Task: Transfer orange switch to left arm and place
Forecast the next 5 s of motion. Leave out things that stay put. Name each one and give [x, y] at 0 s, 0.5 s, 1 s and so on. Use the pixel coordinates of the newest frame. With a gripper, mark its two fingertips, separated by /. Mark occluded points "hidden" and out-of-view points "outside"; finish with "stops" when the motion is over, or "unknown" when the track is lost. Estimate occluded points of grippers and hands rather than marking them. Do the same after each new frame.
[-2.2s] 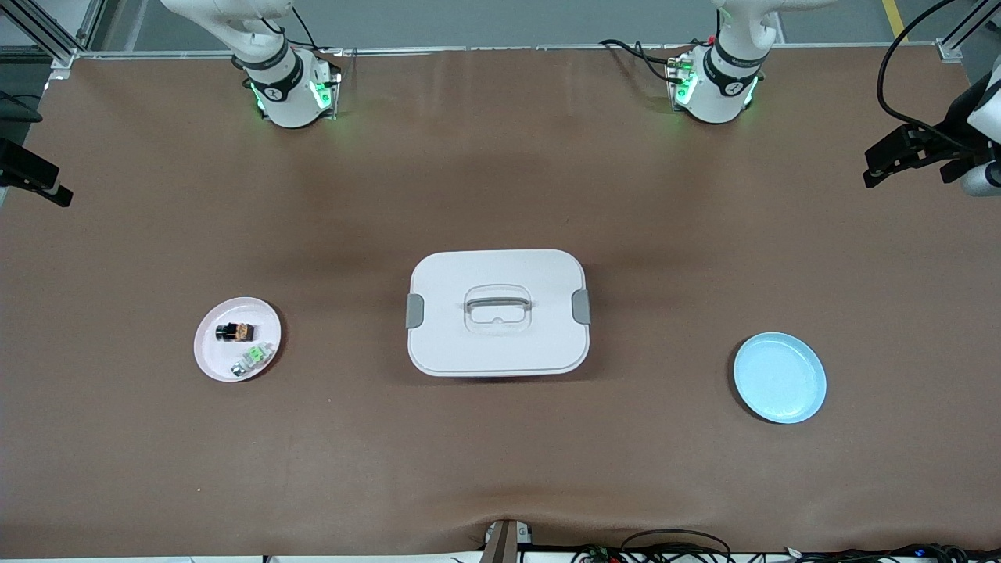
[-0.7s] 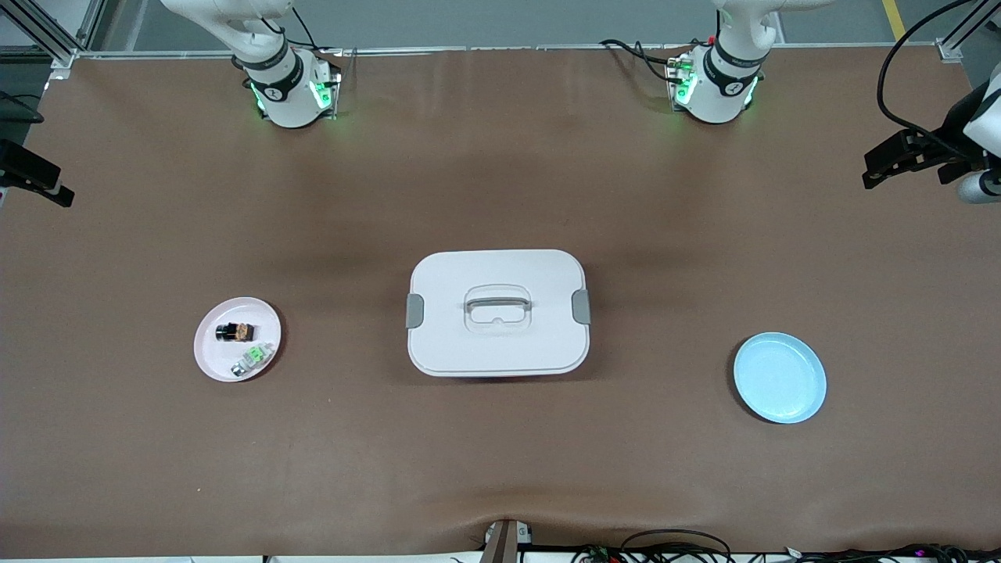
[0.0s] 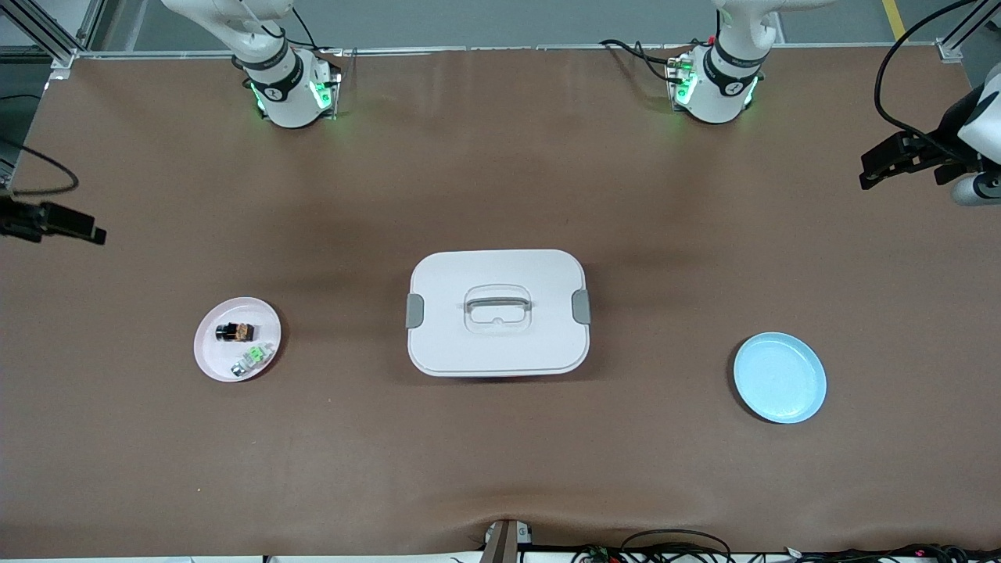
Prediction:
robot's right gripper: [44, 236]/[102, 238] [48, 249]/[104, 252] [90, 286]/[143, 288] [123, 304]/[171, 306] [154, 318]/[198, 321] [175, 328]/[217, 331] [202, 327]/[241, 330] [211, 327]/[249, 330] [213, 330]/[251, 332] [215, 332]/[253, 333] [221, 331]/[252, 332]

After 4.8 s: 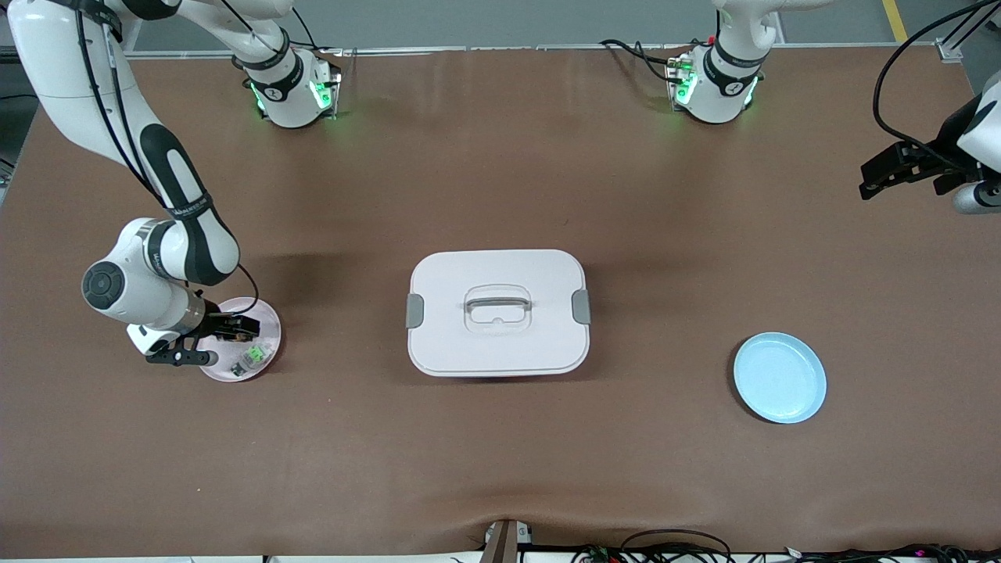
orange and black switch: [235, 332] [235, 332] [251, 327] [305, 321] [360, 312] [414, 294] [460, 307] [510, 302] [552, 271] [574, 263] [582, 267]
robot's left gripper: [865, 194]/[933, 189] [871, 198]/[939, 193] [874, 202]/[942, 197] [871, 207]/[939, 202] [848, 214]/[912, 214] [786, 211]/[838, 219] [711, 200]/[756, 213] [650, 221]/[691, 236] [609, 256]/[645, 267] [587, 259]/[617, 267] [577, 255]/[606, 262]
robot's right gripper: [216, 331]/[253, 332] [222, 331]/[251, 331] [232, 320]/[260, 325] [276, 308]/[301, 322] [356, 292]/[378, 315] [408, 273]/[424, 305] [462, 282]/[471, 321] [510, 278]/[516, 318] [554, 244]/[559, 285] [577, 238]/[581, 279] [585, 243]/[587, 285]

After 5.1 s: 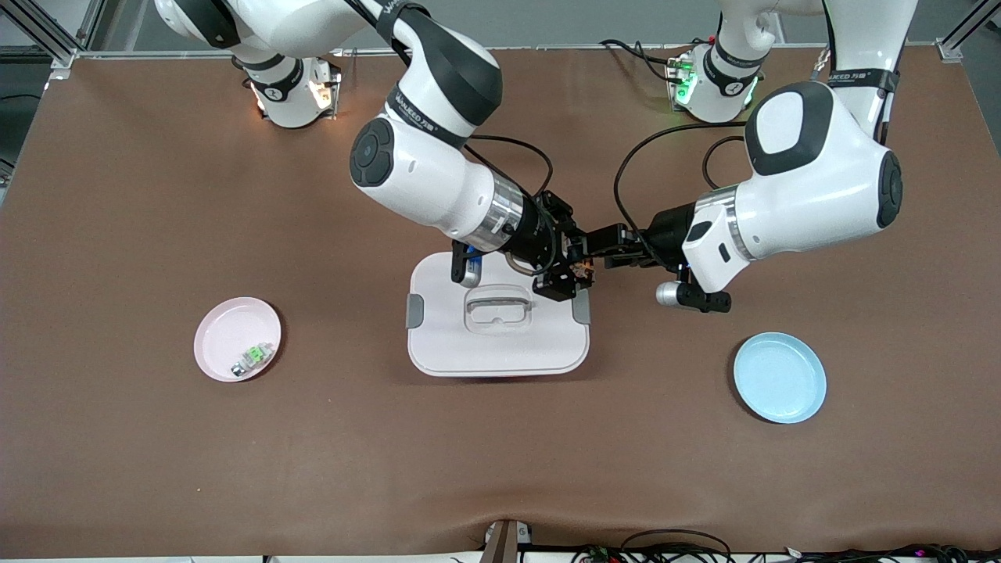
orange and black switch: [583, 267] [586, 269] [588, 273] [603, 283] [622, 295] [684, 308] [757, 319] [793, 328] [802, 351] [796, 360] [789, 370]
robot's left gripper: [575, 254]/[605, 261] [573, 252]/[591, 257] [575, 254]/[591, 259] [579, 256]/[594, 262] [605, 270]/[621, 276] [685, 287]/[702, 294] [759, 300]/[776, 310] [797, 311]/[813, 323] [809, 338]/[821, 353] [811, 361]/[818, 378] [801, 372]/[805, 390]
robot's right gripper: [586, 243]/[588, 285] [591, 245]/[591, 287] [592, 247]/[593, 290] [593, 241]/[593, 296] [592, 244]/[592, 300] [595, 253]/[625, 284] [537, 274]/[584, 281] [486, 292]/[536, 266] [426, 284]/[472, 245] [307, 304]/[356, 261] [205, 318]/[259, 277]

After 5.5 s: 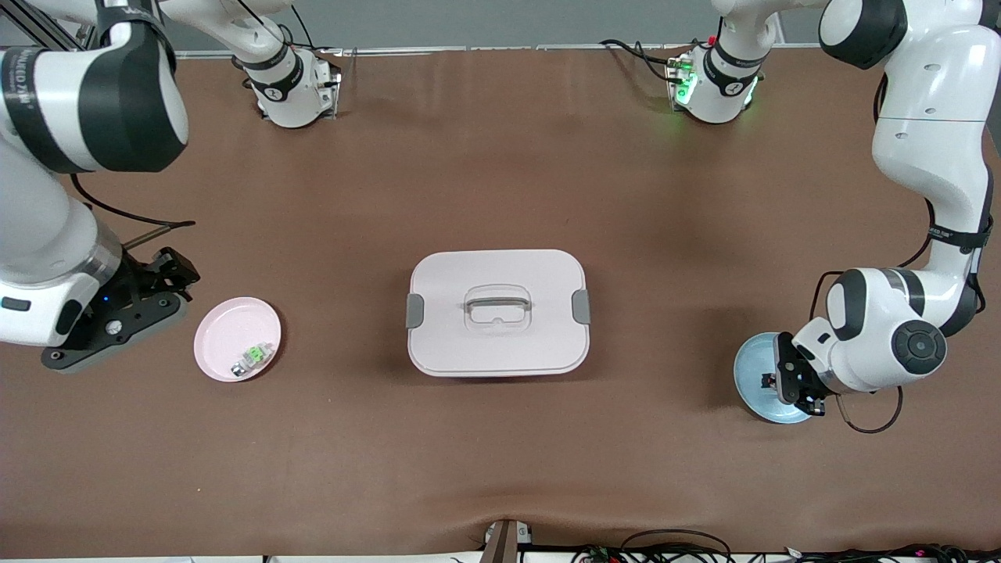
robot's left gripper: [789, 376]/[791, 394] [790, 372]/[793, 395] [800, 360]/[813, 405] [832, 335]/[868, 377] [879, 298]/[932, 335] [897, 256]/[961, 282] [847, 244]/[913, 254] [857, 237]/[927, 241] [873, 236]/[945, 238] [873, 215]/[946, 217] [858, 188]/[931, 189]
robot's right gripper: [115, 331]/[184, 297] [128, 326]/[198, 299] [133, 316]/[202, 307] [71, 311]/[141, 309] [63, 317]/[130, 320] [62, 311]/[127, 315] [58, 301]/[122, 305] [33, 283]/[102, 288] [36, 278]/[105, 282] [40, 277]/[110, 278] [53, 255]/[121, 256]

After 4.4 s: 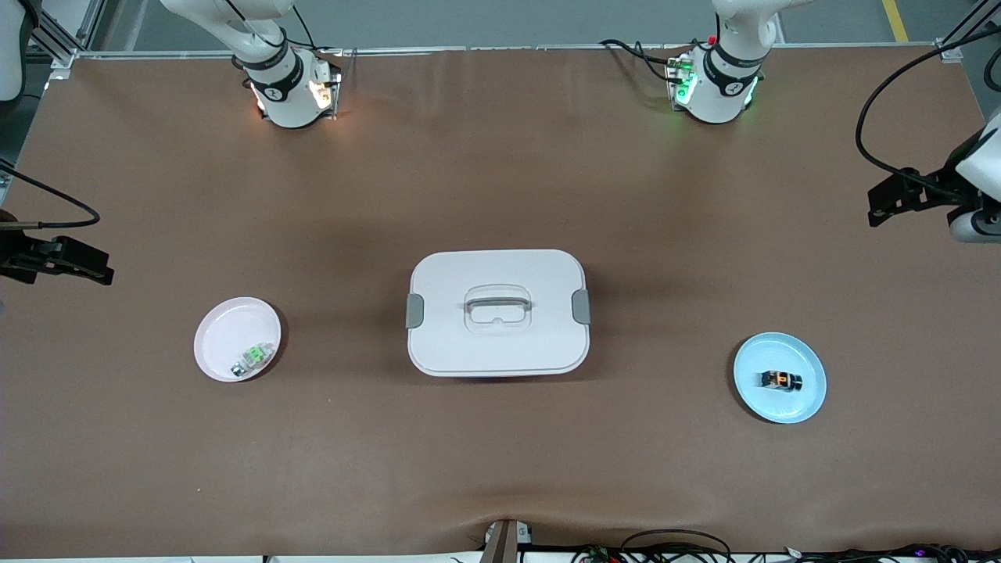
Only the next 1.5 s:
robot's left gripper: [874, 220]/[947, 222] [861, 191]/[934, 192] [848, 173]/[920, 172] [845, 175]/[915, 175]
robot's right gripper: [38, 277]/[109, 278] [52, 259]/[121, 260] [59, 235]/[125, 237] [61, 223]/[122, 224]

